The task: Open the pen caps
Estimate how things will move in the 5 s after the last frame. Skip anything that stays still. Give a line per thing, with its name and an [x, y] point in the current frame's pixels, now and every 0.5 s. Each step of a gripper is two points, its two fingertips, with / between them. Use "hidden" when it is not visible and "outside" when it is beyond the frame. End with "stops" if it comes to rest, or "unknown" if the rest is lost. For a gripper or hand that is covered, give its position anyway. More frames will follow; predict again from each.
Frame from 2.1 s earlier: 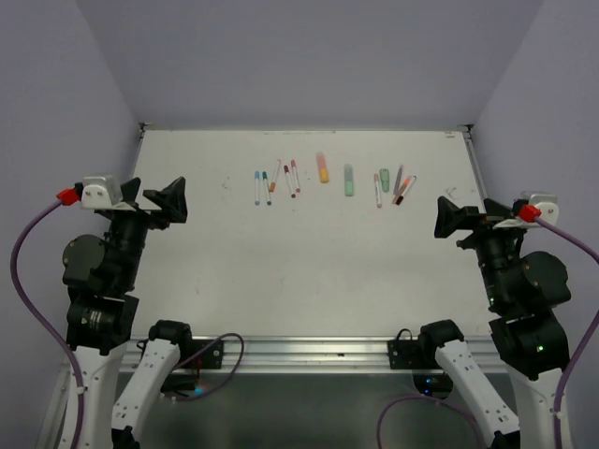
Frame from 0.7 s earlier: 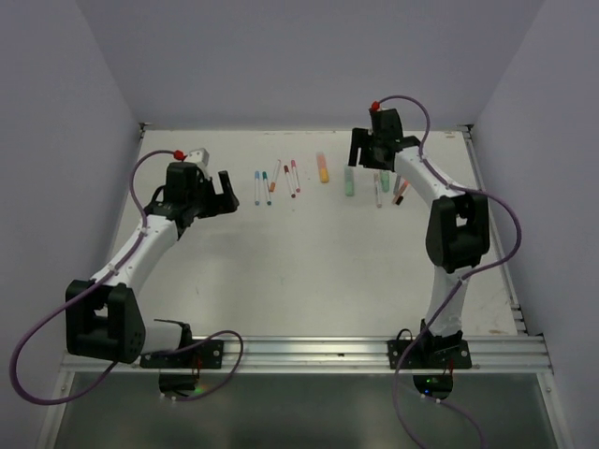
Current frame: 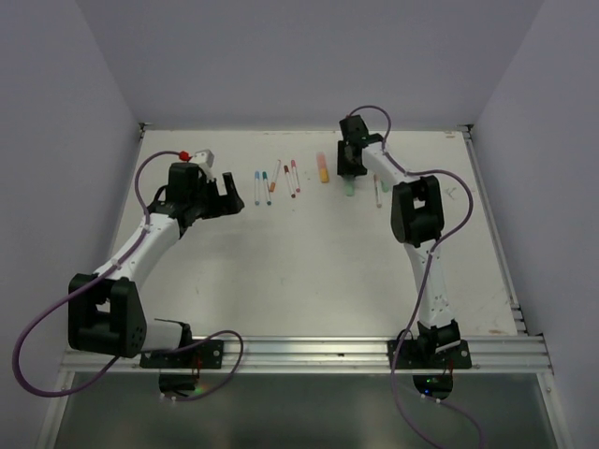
green highlighter: [349, 180] [347, 197] [332, 200] [332, 200] [332, 201] [328, 202] [326, 206] [328, 217] [322, 229] [319, 233] [314, 224]
green highlighter cap: [349, 189] [347, 207] [329, 212] [328, 212] [327, 212] [322, 212] [318, 214] [317, 221] [310, 232] [308, 234] [303, 222]
robot's left gripper: [214, 209]/[242, 205] [242, 207]/[269, 208] [297, 204]/[316, 212] [311, 215]/[327, 221] [318, 214]/[333, 220] [323, 217]/[328, 219] [318, 214]/[323, 218] [312, 219]/[314, 225] [309, 236]/[310, 242] [308, 237]/[309, 243] [303, 215]/[307, 240]
robot's right gripper: [344, 175]/[355, 175] [344, 189]/[351, 190] [331, 193]/[337, 196] [333, 190]/[339, 194] [332, 193]/[338, 198] [331, 193]/[337, 197] [326, 192]/[354, 197] [340, 217]/[363, 198] [329, 234]/[340, 217] [329, 239]/[333, 231] [325, 237]/[327, 234]

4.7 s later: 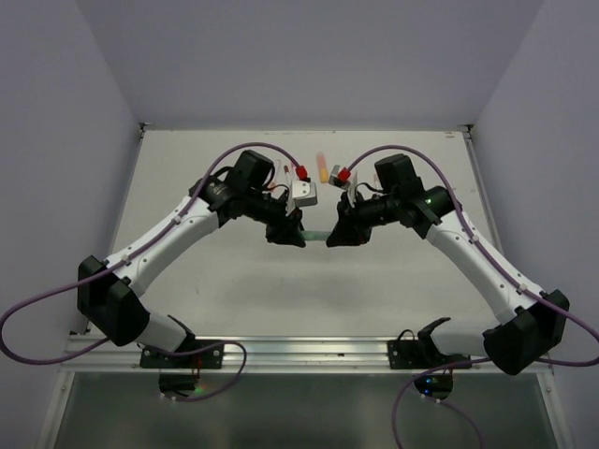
green highlighter: [316, 236] [313, 214] [298, 194] [283, 182] [279, 182] [281, 187] [294, 208] [317, 230] [353, 240] [379, 247] [382, 249]
green highlighter cap: [305, 236] [301, 209] [286, 186] [271, 172] [268, 172] [270, 177] [263, 169] [255, 182] [247, 238] [227, 249] [220, 247]
robot's left gripper: [307, 238]/[307, 244] [276, 187]/[292, 212] [270, 175]/[283, 186] [271, 163]/[278, 170] [271, 163]/[274, 166] [269, 163]/[271, 166] [224, 134]/[227, 136] [261, 169]/[266, 169] [248, 244]/[253, 243] [220, 249]/[226, 249] [205, 246]/[228, 244]
robot's right gripper: [328, 241]/[329, 238] [320, 229]/[322, 226] [300, 196]/[301, 194] [287, 195]/[288, 194] [284, 196]/[284, 195] [285, 201]/[285, 199] [298, 237]/[298, 236] [316, 233]/[319, 232] [347, 245]/[352, 245] [384, 251]/[389, 252] [379, 252]/[392, 255]

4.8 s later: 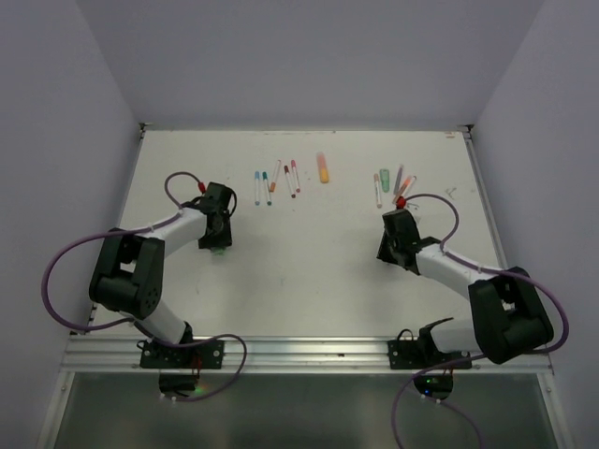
orange highlighter: [322, 166] [322, 166] [322, 166] [322, 166] hidden [317, 195] [301, 204] [295, 205] [294, 203] [293, 203] [287, 195]
orange highlighter cap: [324, 175] [324, 175] [324, 175] [324, 175] hidden hidden [313, 210] [307, 208] [306, 207] [305, 206] [299, 194]
robot's left gripper: [211, 247]/[224, 245] [203, 236]/[234, 232] [204, 202]/[237, 200] [208, 207]/[240, 207] [222, 204]/[252, 208] [243, 186]/[269, 193] [267, 193]/[284, 198] [276, 199]/[287, 200] [280, 204]/[285, 204] [283, 203]/[285, 203] [277, 199]/[278, 200]
robot's right gripper: [382, 252]/[390, 254] [366, 225]/[394, 229] [331, 168]/[354, 167] [316, 178]/[332, 175] [330, 197]/[336, 195] [314, 211]/[318, 205] [317, 216]/[319, 208] [310, 212]/[312, 203] [308, 213]/[309, 204] [307, 214]/[309, 206] [305, 217]/[319, 192]

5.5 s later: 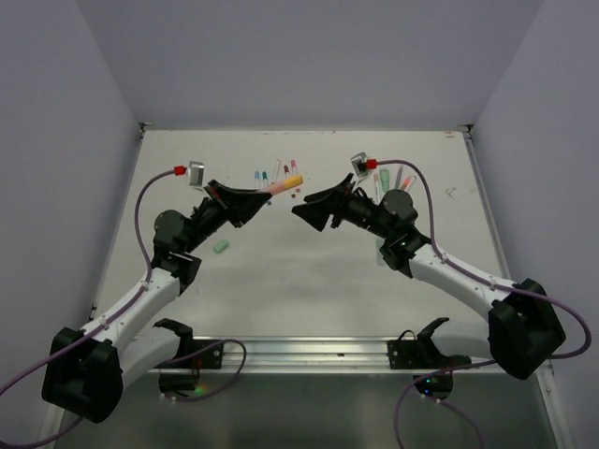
orange highlighter: [282, 186] [286, 185] [286, 186] [287, 187] [289, 188] [295, 195] [295, 211] [295, 224] [295, 226] stops
orange highlighter cap: [293, 181] [298, 179] [298, 179] [298, 181] [302, 181] [304, 184] [299, 199] [296, 211] [296, 213] [295, 215] [295, 218]
robot's left gripper: [268, 192]/[270, 193] [274, 192]/[275, 194] [272, 193]/[274, 194] [276, 194]/[277, 196] [275, 201]/[277, 205] [261, 206]/[275, 215] [273, 186]/[282, 204] [287, 197]/[293, 213] [299, 203]/[302, 213] [300, 205]/[301, 210] [299, 210]/[300, 214]
robot's right gripper: [293, 208]/[304, 198] [279, 200]/[284, 194] [281, 195]/[284, 187] [277, 190]/[279, 186] [279, 194]/[280, 191] [289, 195]/[291, 191] [291, 226]/[292, 221] [293, 230]/[293, 225] [293, 232]/[293, 227] [292, 233]/[293, 228] [292, 238]/[292, 233]

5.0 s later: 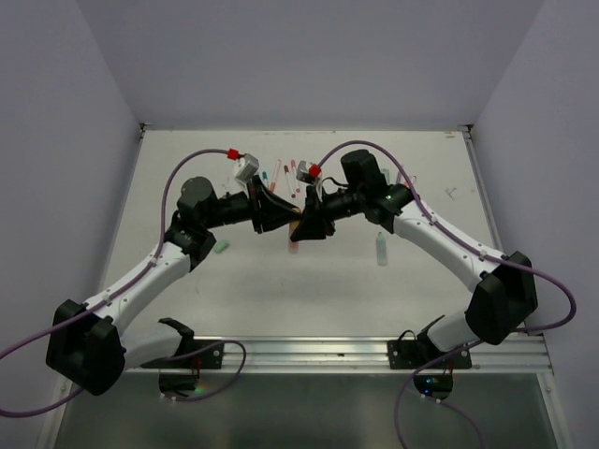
orange highlighter: [294, 230] [294, 222] [295, 222] [302, 240] [318, 257] [343, 239] [363, 241] [366, 247] stops
orange highlighter cap: [295, 218] [292, 211] [292, 209] [280, 187] [259, 164] [256, 211] [240, 248] [236, 250] stops
robot's left gripper: [299, 210]/[300, 213] [293, 201]/[295, 204] [292, 197]/[293, 200] [295, 196]/[297, 199] [257, 139]/[261, 141] [257, 211]/[262, 211] [239, 242]/[244, 242] [229, 245]/[244, 247] [223, 205]/[256, 206] [214, 202]/[247, 203] [223, 197]/[255, 199]
robot's right gripper: [292, 237]/[292, 232] [288, 240]/[288, 232] [286, 235]/[286, 231] [293, 241]/[293, 237] [307, 274]/[308, 272] [340, 248]/[344, 246] [362, 249]/[366, 248] [361, 252]/[374, 249] [358, 207]/[383, 204] [370, 197]/[386, 197] [374, 195]/[376, 195]

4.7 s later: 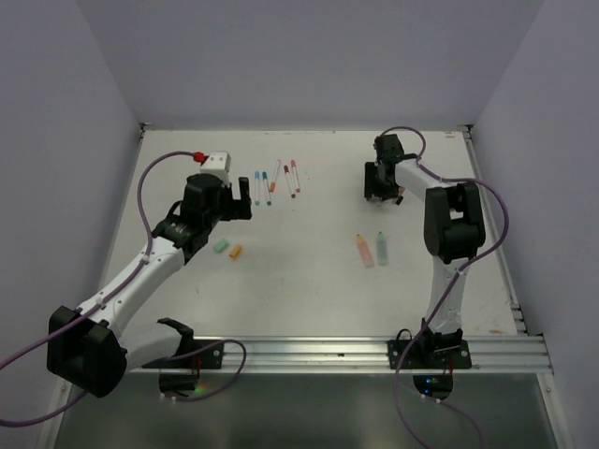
thin white marker with peach ends: [377, 191] [369, 190] [293, 200] [279, 205] [276, 207] [277, 210] [287, 218] [310, 275] [328, 267] [346, 259] [358, 254]
small peach marker cap: hidden hidden [285, 182] hidden hidden hidden hidden hidden hidden hidden [249, 259]
robot's left gripper: [216, 199]/[249, 200] [229, 197]/[260, 199] [255, 190]/[281, 190] [268, 183]/[282, 182] [276, 184]/[278, 184] [274, 185]/[276, 185] [280, 193]/[281, 193] [242, 147]/[243, 147] [260, 165]/[262, 165] [260, 245]/[262, 245] [243, 256]/[251, 257]
robot's right gripper: [369, 198]/[383, 198] [368, 196]/[369, 196] [296, 207]/[297, 207] [282, 212]/[282, 211] [277, 214]/[282, 210] [270, 213]/[274, 209] [281, 224]/[282, 223] [307, 279]/[309, 277] [323, 254]/[326, 253] [345, 261]/[348, 260] [353, 256]/[362, 255]

